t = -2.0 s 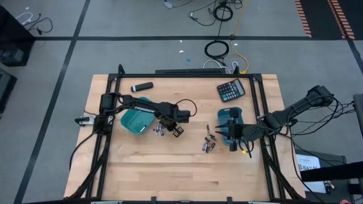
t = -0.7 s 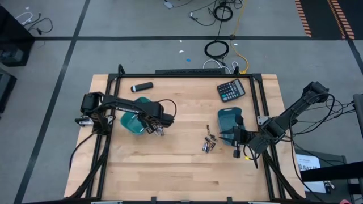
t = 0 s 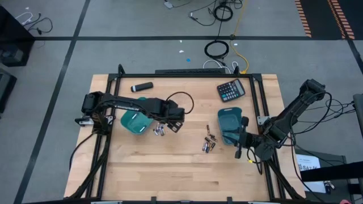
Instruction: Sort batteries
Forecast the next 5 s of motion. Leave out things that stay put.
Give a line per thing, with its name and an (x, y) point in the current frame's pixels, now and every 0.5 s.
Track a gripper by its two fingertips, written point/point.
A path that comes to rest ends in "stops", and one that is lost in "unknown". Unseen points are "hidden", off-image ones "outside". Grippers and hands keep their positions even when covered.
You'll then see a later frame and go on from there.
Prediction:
silver battery: (162, 128) (162, 128) (162, 128) (162, 128) (162, 128) (162, 127) hidden hidden hidden (141, 129) (141, 129)
robot's left gripper: (165, 116)/(172, 121) (163, 121)/(169, 127) (161, 120)/(166, 126) (162, 121)/(166, 127) (166, 123)/(167, 127) (167, 122)/(167, 123) (154, 118)/(155, 120) (137, 113)/(140, 116) (156, 119)/(161, 122) (157, 130)/(162, 133) (156, 131)/(162, 134)

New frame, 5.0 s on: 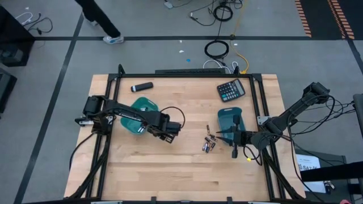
robot's left gripper: (156, 131)/(162, 134) (154, 128)/(156, 134) (156, 127)/(155, 133) (158, 131)/(155, 137) (157, 131)/(154, 136) (155, 135)/(154, 137) (158, 134)/(158, 135) (147, 121)/(147, 121) (138, 108)/(141, 115) (164, 112)/(170, 116) (162, 117)/(166, 121)

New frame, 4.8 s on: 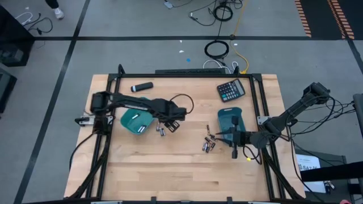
silver battery: (158, 127) (158, 127) (158, 128) hidden hidden hidden hidden hidden (146, 107) stops
robot's left gripper: (163, 116)/(167, 120) (159, 117)/(163, 121) (163, 120)/(163, 120) (160, 120)/(160, 120) (150, 122)/(151, 124) (133, 117)/(135, 120) (151, 114)/(156, 119) (166, 101)/(171, 107) (180, 117)/(183, 125) (178, 124)/(182, 132) (178, 128)/(181, 136)
robot's right gripper: (215, 138)/(216, 134) (214, 137)/(215, 133) (214, 137)/(215, 133) (214, 136)/(215, 133) (216, 139)/(216, 136) (216, 140)/(216, 136) (217, 143)/(216, 139) (209, 137)/(208, 134) (210, 146)/(209, 143) (211, 151)/(209, 144) (213, 151)/(211, 147)

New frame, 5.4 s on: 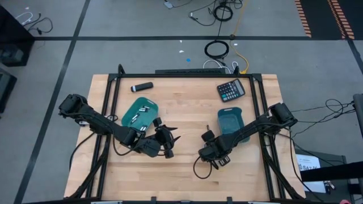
robot's left gripper: (178, 128)/(181, 136) (179, 130)/(181, 137) (181, 124)/(184, 131) (182, 116)/(186, 123) (185, 115)/(188, 122) (184, 121)/(188, 128) (178, 129)/(181, 137) stops
robot's right gripper: (213, 151)/(210, 147) (213, 150)/(212, 149) (210, 143)/(209, 142) (229, 126)/(229, 125) (234, 131)/(234, 121) (207, 132)/(208, 124) (204, 132)/(206, 126) (208, 131)/(211, 125) (207, 130)/(209, 125) (207, 128)/(208, 127) (208, 128)/(208, 128)

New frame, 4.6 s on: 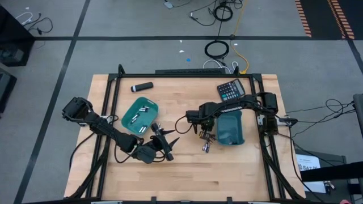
robot's left gripper: (176, 130)/(180, 138) (176, 130)/(180, 138) (178, 133)/(181, 141) (180, 126)/(184, 133) (182, 127)/(185, 134) (176, 132)/(180, 139) (176, 133)/(180, 140) (176, 133)/(180, 140) (176, 133)/(180, 140) (175, 136)/(179, 143) (175, 138)/(178, 146)
robot's right gripper: (207, 128)/(207, 128) (207, 128)/(207, 128) (227, 122)/(227, 122) (228, 127)/(231, 121) (207, 142)/(206, 135) (204, 141)/(204, 134) (206, 141)/(206, 137) (205, 140)/(205, 136) (204, 137)/(204, 136) (207, 129)/(207, 128) (222, 128)/(223, 124)

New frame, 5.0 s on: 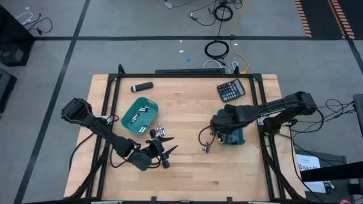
robot's right gripper: (222, 128)/(223, 124) (213, 130)/(213, 124) (207, 128)/(207, 124) (210, 130)/(209, 125) (209, 131)/(209, 129) (208, 128)/(208, 127) (213, 113)/(213, 113) (226, 116)/(226, 116) (225, 121)/(226, 119) (221, 124)/(223, 118) (208, 136)/(208, 130)

